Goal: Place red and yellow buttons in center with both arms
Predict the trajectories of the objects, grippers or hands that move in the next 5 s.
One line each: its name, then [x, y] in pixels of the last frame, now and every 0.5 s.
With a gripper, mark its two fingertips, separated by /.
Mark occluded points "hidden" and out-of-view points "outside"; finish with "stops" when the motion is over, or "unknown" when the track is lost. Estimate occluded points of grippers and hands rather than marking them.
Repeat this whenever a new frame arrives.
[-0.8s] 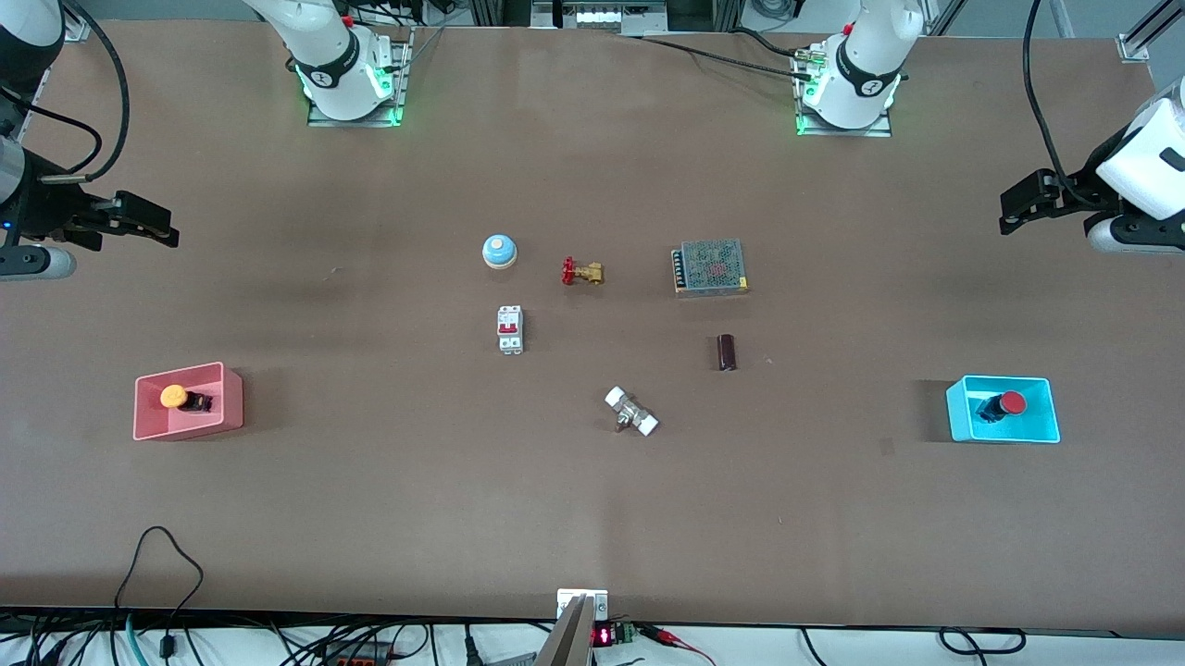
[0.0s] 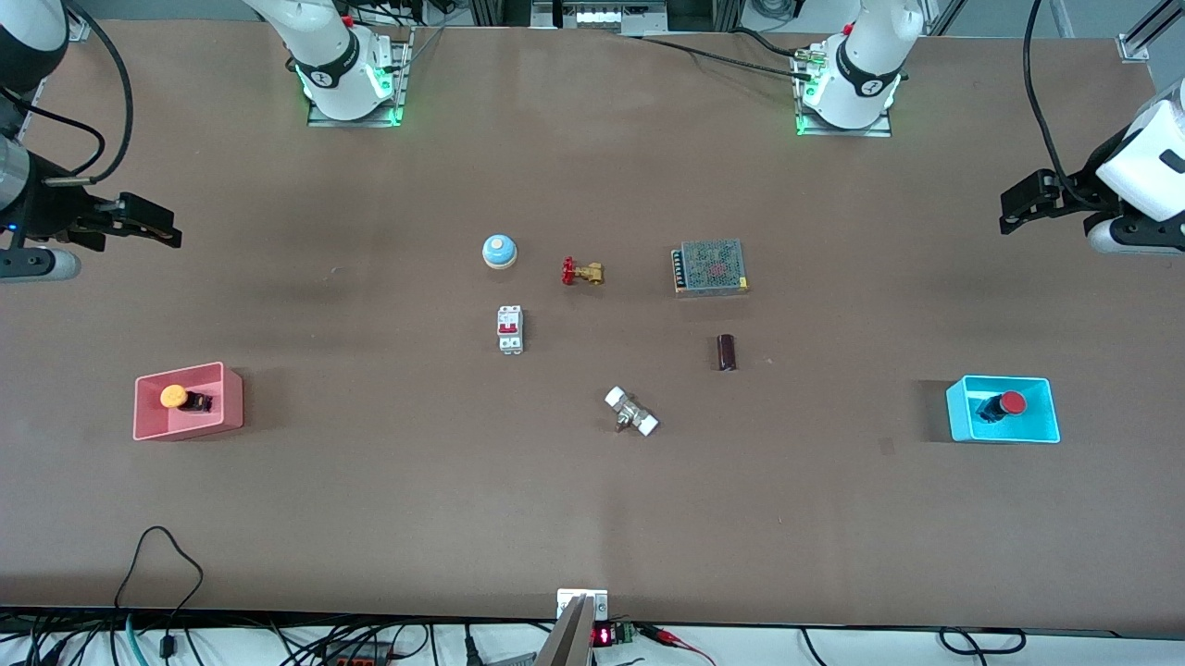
yellow push button: [183, 398] [183, 398] [183, 398] [183, 398] [183, 398] [183, 398] [183, 398] [183, 398] [182, 399] [149, 359] [218, 336]
red push button: [1004, 405] [1004, 405] [1004, 405] [1004, 405] [1004, 405] [1004, 405] [1004, 405] [1004, 405] [1019, 399] [945, 386] [892, 379]
robot's left gripper: [1004, 228]/[1081, 231] [1002, 254]/[1077, 256] [1028, 349]/[1094, 344] [997, 403]/[1053, 398] [982, 405]/[1034, 399] [976, 410]/[1026, 406] [979, 411]/[1006, 409] [988, 415]/[1013, 415] [1017, 406]/[1045, 407] [933, 388]/[960, 387] [843, 381]/[867, 377]
robot's right gripper: [105, 244]/[174, 240] [108, 301]/[172, 291] [110, 352]/[171, 338] [117, 383]/[176, 371] [126, 395]/[183, 385] [146, 401]/[200, 391] [153, 405]/[206, 394] [166, 405]/[200, 397] [173, 405]/[194, 400] [137, 373]/[159, 367] [227, 302]/[250, 299]

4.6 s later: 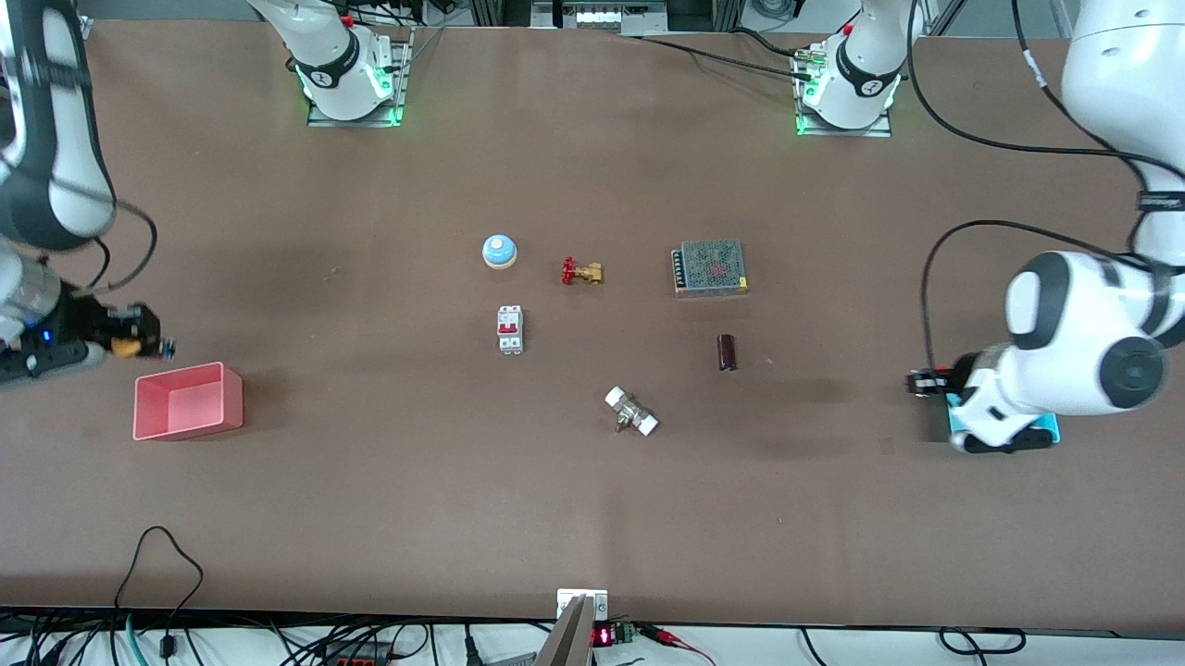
yellow push button: [139, 346] [239, 333] [339, 320] [414, 311] stops
red push button: [922, 383] [884, 378] [846, 373] [820, 370] stops
robot's left gripper: [911, 384]/[937, 382] [832, 379]/[856, 374] [806, 374]/[830, 368] [803, 377]/[847, 367] [854, 372]/[910, 368] [954, 338]/[1026, 340] [970, 314]/[1045, 316] [964, 278]/[1036, 284] [995, 236]/[1071, 244] [989, 244]/[1064, 253] [989, 245]/[1064, 254]
robot's right gripper: [133, 352]/[156, 346] [260, 303]/[283, 300] [364, 313]/[383, 311] [406, 315]/[425, 312] [406, 317]/[427, 313] [396, 321]/[432, 315] [343, 333]/[398, 328] [203, 304]/[266, 304] [85, 269]/[155, 268] [111, 273]/[180, 270] [113, 266]/[184, 265]

